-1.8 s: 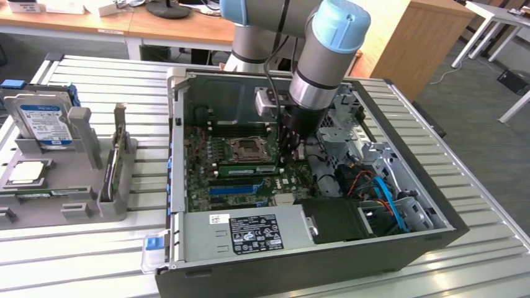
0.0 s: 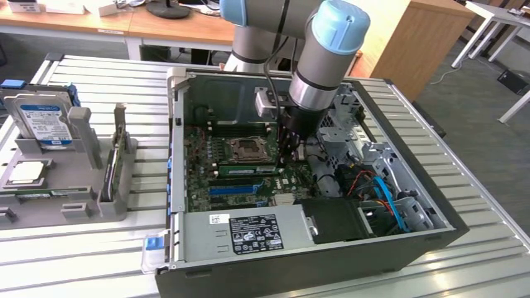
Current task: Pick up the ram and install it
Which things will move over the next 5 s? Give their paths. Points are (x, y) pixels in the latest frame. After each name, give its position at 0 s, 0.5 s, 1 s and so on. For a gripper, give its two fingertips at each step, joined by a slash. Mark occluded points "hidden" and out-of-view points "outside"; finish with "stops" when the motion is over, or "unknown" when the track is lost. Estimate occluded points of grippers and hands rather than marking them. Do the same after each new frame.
black robot gripper: (279, 166)/(278, 162) (279, 166)/(278, 163) (279, 166)/(278, 163) (279, 166)/(278, 163) (280, 163)/(279, 160) (282, 161)/(281, 157) (280, 160)/(279, 156) (277, 160)/(276, 156) (273, 160)/(272, 156) (267, 160)/(266, 157) (259, 160)/(259, 157)

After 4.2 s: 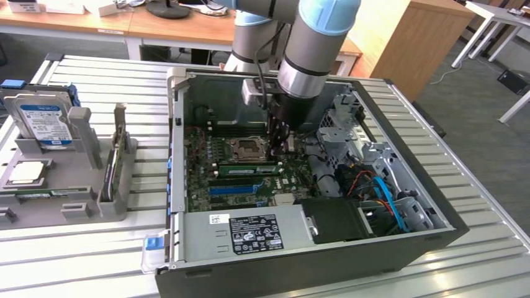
black robot gripper: (272, 160)/(271, 156) (264, 160)/(263, 157) (256, 160)/(255, 157) (248, 160)/(248, 157) (240, 161)/(240, 157) stops

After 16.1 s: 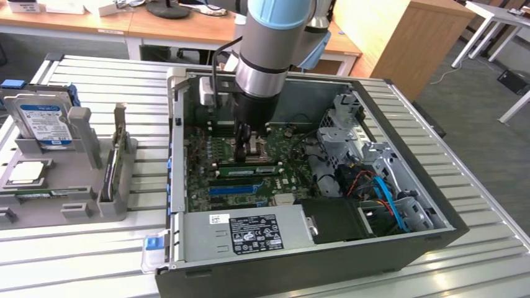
black robot gripper: (239, 162)/(239, 159) (239, 161)/(239, 158) (240, 161)/(240, 157) (242, 161)/(242, 157) (246, 161)/(246, 157) (249, 161)/(249, 157) (252, 161)/(252, 157) (255, 161)/(255, 157) stops

